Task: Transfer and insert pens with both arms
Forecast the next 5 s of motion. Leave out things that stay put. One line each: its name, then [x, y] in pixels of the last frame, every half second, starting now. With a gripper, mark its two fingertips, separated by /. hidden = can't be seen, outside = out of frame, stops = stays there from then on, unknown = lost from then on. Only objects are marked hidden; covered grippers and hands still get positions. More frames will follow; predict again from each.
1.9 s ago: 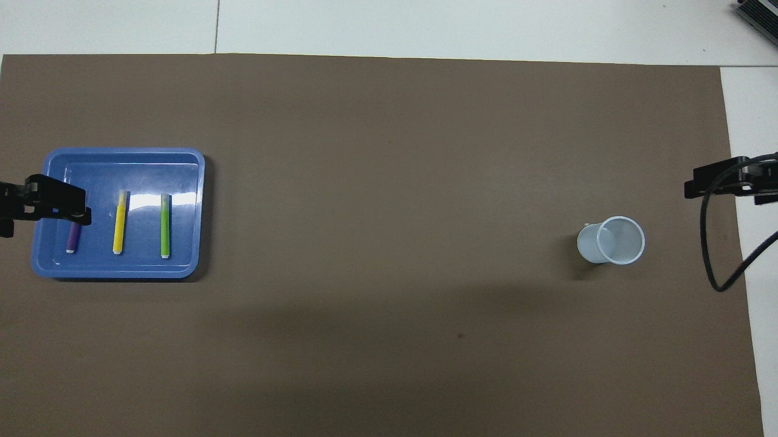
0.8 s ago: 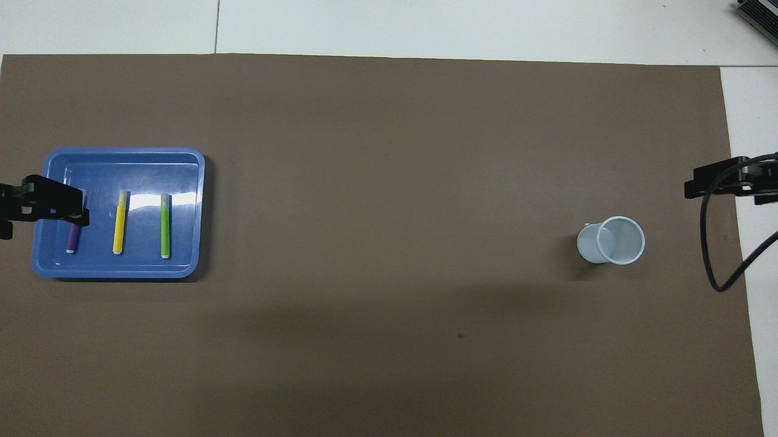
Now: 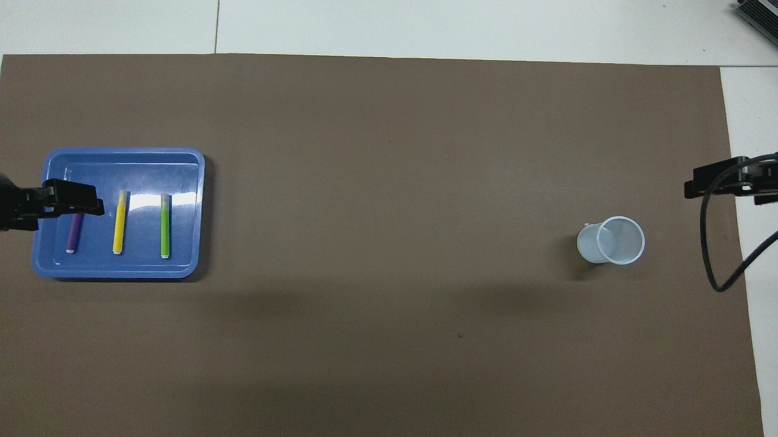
green pen: [165, 226] [165, 226] [165, 226] [165, 226] [165, 226] [165, 226] [165, 226] [165, 226] [166, 226] [164, 223] [149, 209]
robot's left gripper: [96, 207]/[34, 222] [105, 228]/[45, 243] [140, 243]/[86, 258] [147, 222]/[99, 237] [159, 208]/[116, 222] [173, 204]/[132, 214] [179, 204]/[141, 213] [179, 206]/[147, 213] [170, 210]/[160, 212] [168, 210]/[161, 212] [152, 194]/[144, 196]

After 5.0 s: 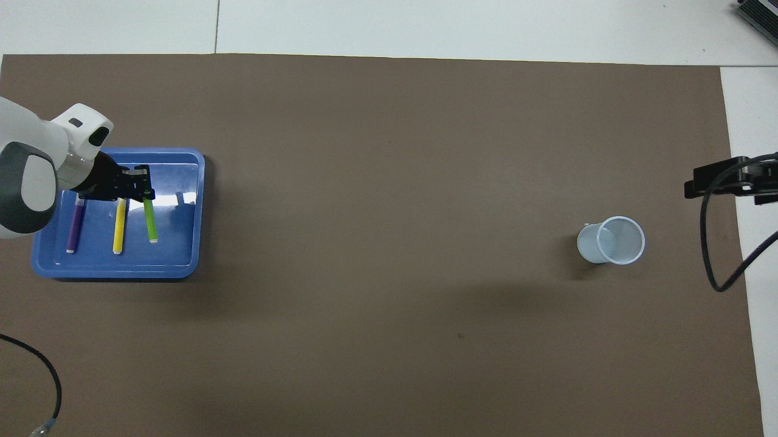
green pen: [148, 209] [155, 198] [207, 185] [238, 180] [293, 201] [313, 210] [326, 216] stops
robot's left gripper: [151, 194]/[144, 196] [154, 178]/[147, 184] [194, 169]/[190, 179] [229, 171]/[227, 182] [286, 193]/[285, 205] [298, 202]/[298, 214] [311, 210]/[311, 222] stops
robot's right gripper: [761, 196]/[695, 190] [761, 196]/[695, 190] [761, 196]/[694, 191] [705, 201]/[647, 196] [607, 178]/[557, 155] [522, 175]/[474, 147] [431, 199]/[384, 162] [387, 218]/[339, 185] [356, 217]/[325, 197] [355, 217]/[325, 197] [345, 213]/[330, 202]

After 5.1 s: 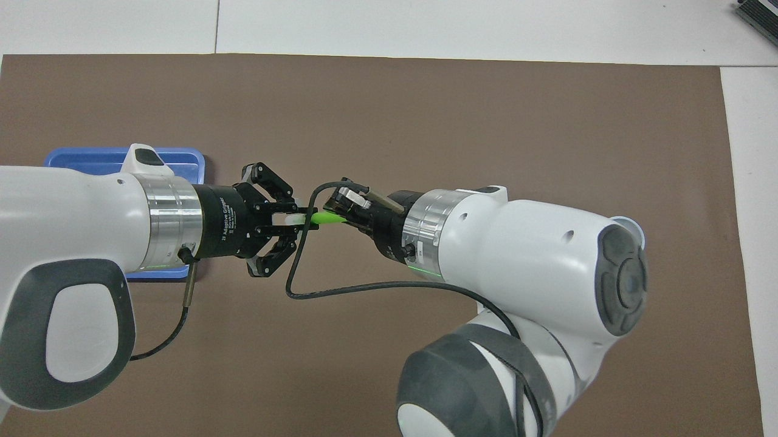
green pen: [328, 218] [328, 217] [328, 216] [348, 220] [446, 222] hidden hidden hidden [612, 235] [609, 240] [608, 240]
robot's left gripper: [311, 211]/[312, 223] [311, 210]/[312, 222] [310, 204]/[312, 222] [294, 173]/[306, 226] [282, 218]/[272, 268] [169, 254]/[136, 284] [92, 269]/[53, 280] [86, 245]/[47, 253] [102, 225]/[69, 231] [125, 215]/[95, 220] [137, 212]/[106, 217]
robot's right gripper: [345, 213]/[330, 202] [343, 211]/[333, 204] [343, 210]/[333, 203] [362, 212]/[352, 207] [460, 210]/[450, 211] [591, 208]/[582, 214] [635, 212]/[628, 219] [627, 222]/[619, 229] [647, 205]/[614, 232] [642, 180]/[595, 209] [571, 192]/[519, 198]

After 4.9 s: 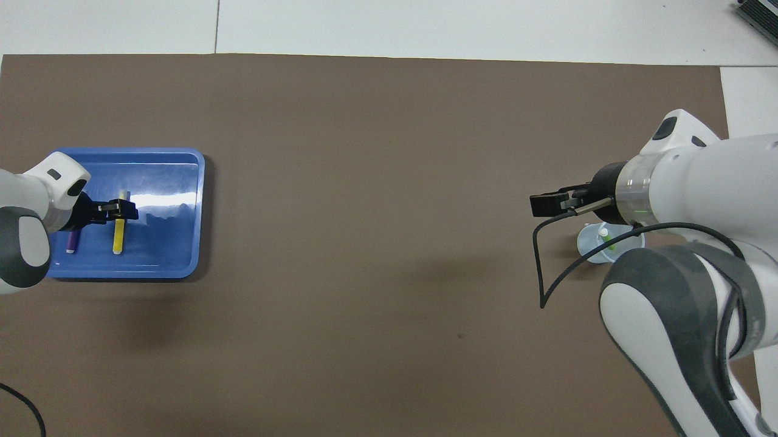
yellow pen: [120, 222] [120, 222] [121, 222] [123, 220] [126, 214] [140, 205] [173, 190] [214, 192] [267, 218] [296, 229] [301, 233]
robot's left gripper: [133, 213]/[103, 218] [138, 211]/[110, 215] [131, 209]/[114, 211] [127, 209]/[119, 210] [127, 201]/[120, 203] [140, 193]/[132, 198] [169, 178]/[165, 187] [210, 184]/[209, 195] [259, 212]/[260, 223] [292, 224]/[295, 235] [295, 227]/[299, 238]
robot's right gripper: [590, 189]/[538, 202] [514, 213]/[465, 198] [459, 229]/[414, 203] [404, 236]/[364, 201] [406, 237]/[366, 202] [408, 244]/[363, 218] [411, 245]/[365, 221] [407, 245]/[361, 220] [365, 248]/[319, 215] [337, 238]/[294, 206] [326, 227]/[301, 210]

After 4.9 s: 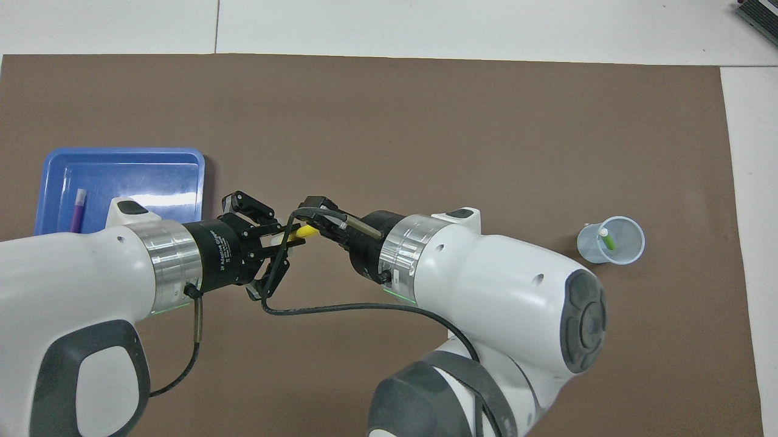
yellow pen: [301, 233] [300, 231] [313, 225] [397, 226] [521, 236] [618, 220] [637, 220] hidden [611, 242] stops
robot's left gripper: [295, 227]/[299, 238] [291, 224]/[295, 235] [289, 218]/[297, 243] [280, 217]/[288, 262] [184, 259]/[166, 293] [104, 292]/[70, 302] [67, 281]/[33, 284] [72, 257]/[41, 259] [72, 231]/[43, 232] [81, 215]/[52, 217] [90, 210]/[65, 211]
robot's right gripper: [326, 227]/[301, 210] [321, 221]/[311, 215] [325, 217]/[316, 211] [401, 217]/[391, 215] [518, 225]/[508, 228] [622, 212]/[614, 220] [640, 212]/[632, 219] [622, 226]/[615, 232] [632, 221]/[607, 242] [616, 206]/[577, 230] [542, 206]/[497, 212]

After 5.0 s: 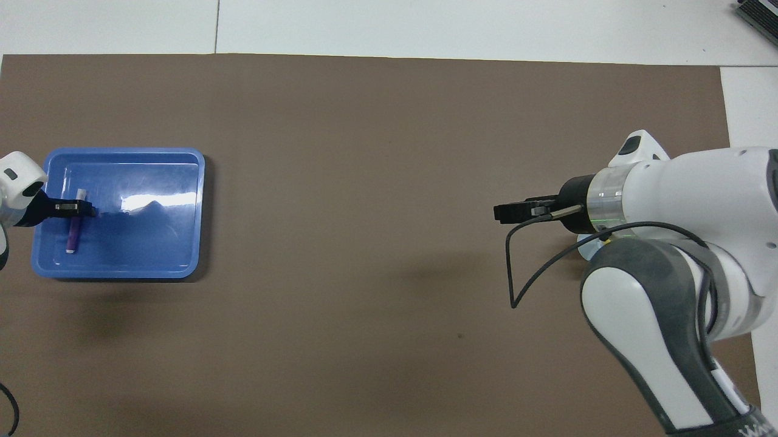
purple pen: [75, 221] [81, 220] [87, 214] [98, 206] [124, 196] [177, 206] [248, 231] [292, 240] stops
robot's left gripper: [90, 210]/[65, 211] [87, 207]/[79, 207] [86, 205]/[79, 205] [101, 188]/[93, 191] [119, 181]/[114, 188] [160, 190]/[157, 199] [238, 221]/[237, 232] [284, 232]/[285, 242] stops
robot's right gripper: [541, 206]/[496, 212] [478, 218]/[434, 203] [437, 234]/[394, 208] [425, 241]/[383, 213] [423, 242]/[382, 214] [424, 241]/[382, 213] [419, 234]/[382, 207] [378, 243]/[334, 215] [359, 250]/[321, 227] [353, 248]/[320, 228] [333, 244]/[310, 228]

